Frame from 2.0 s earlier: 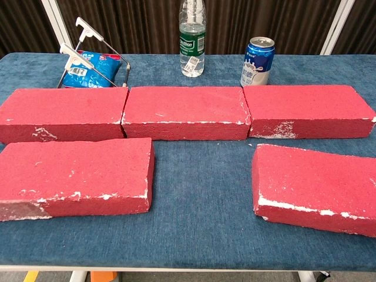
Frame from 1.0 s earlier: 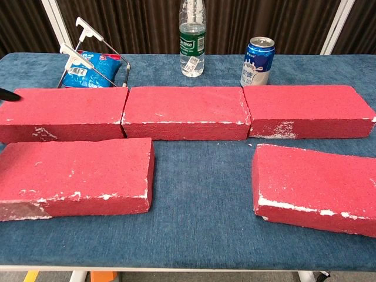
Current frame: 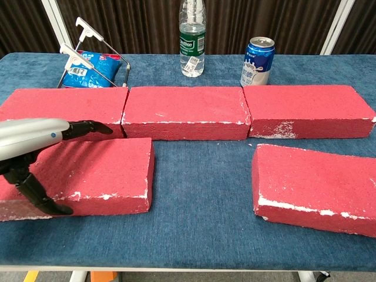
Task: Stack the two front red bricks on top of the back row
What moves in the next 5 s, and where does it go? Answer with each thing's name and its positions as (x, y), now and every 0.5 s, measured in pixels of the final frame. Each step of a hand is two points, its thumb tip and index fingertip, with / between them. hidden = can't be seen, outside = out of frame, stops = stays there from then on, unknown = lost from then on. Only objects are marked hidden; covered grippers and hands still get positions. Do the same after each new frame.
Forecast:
red brick with worn corner: (68, 178) (67, 177) (66, 181) (68, 176) (62, 96) (103, 81) (112, 86) (117, 89) (118, 92) (120, 94) (121, 94)
left robot hand: (73, 212)/(113, 132) (74, 212)/(111, 136) (75, 215)/(110, 138) (72, 211)/(111, 131) (62, 125)/(96, 51) (110, 105)/(137, 44) (120, 109)/(146, 55) (124, 110)/(150, 59) (125, 114)/(152, 63) (126, 116)/(154, 66) (128, 115)/(154, 66)

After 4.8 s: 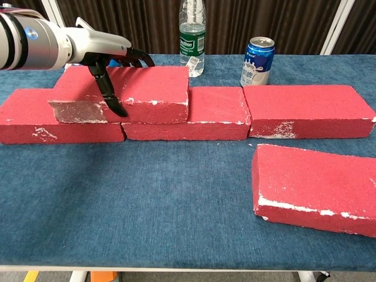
left robot hand: (128, 116)/(154, 66) (128, 115)/(154, 65) (129, 117)/(155, 68) (127, 117)/(155, 66) (128, 117)/(156, 66) (127, 117)/(156, 66) (126, 117)/(154, 66) (127, 115)/(152, 64) (127, 117)/(153, 67) (125, 118)/(154, 67) (105, 113)/(137, 53)

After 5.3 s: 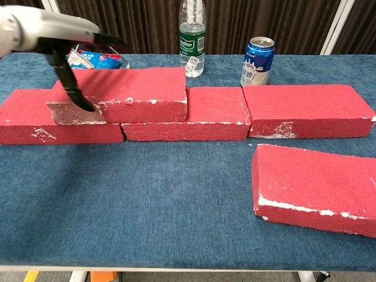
red brick with white edge: (336, 192) (336, 192) (336, 192) (336, 192) (336, 190) (336, 188) (335, 187) (334, 160) (314, 88) (289, 70) (267, 86)
left robot hand: (94, 110)/(126, 44) (4, 98)/(41, 15) outside outside outside outside outside outside outside outside outside
right robot hand: outside outside (375, 211)/(330, 122) (357, 231)/(304, 140) (353, 229)/(312, 142) (353, 230)/(311, 145) (353, 228)/(310, 143) (355, 203)/(313, 115) (338, 123)/(294, 46) (302, 96)/(262, 37) (281, 110)/(244, 56)

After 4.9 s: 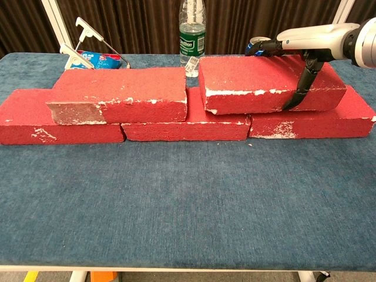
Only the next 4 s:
red brick with white edge: (269, 85) (261, 88) (257, 91) (256, 93) (253, 94) stops
right robot hand: (283, 109)/(246, 55) (273, 113)/(239, 59) (268, 115)/(235, 62) (266, 117)/(234, 65) (263, 117)/(232, 65) (263, 118)/(230, 66) (269, 118)/(234, 62) (287, 97)/(251, 35) outside

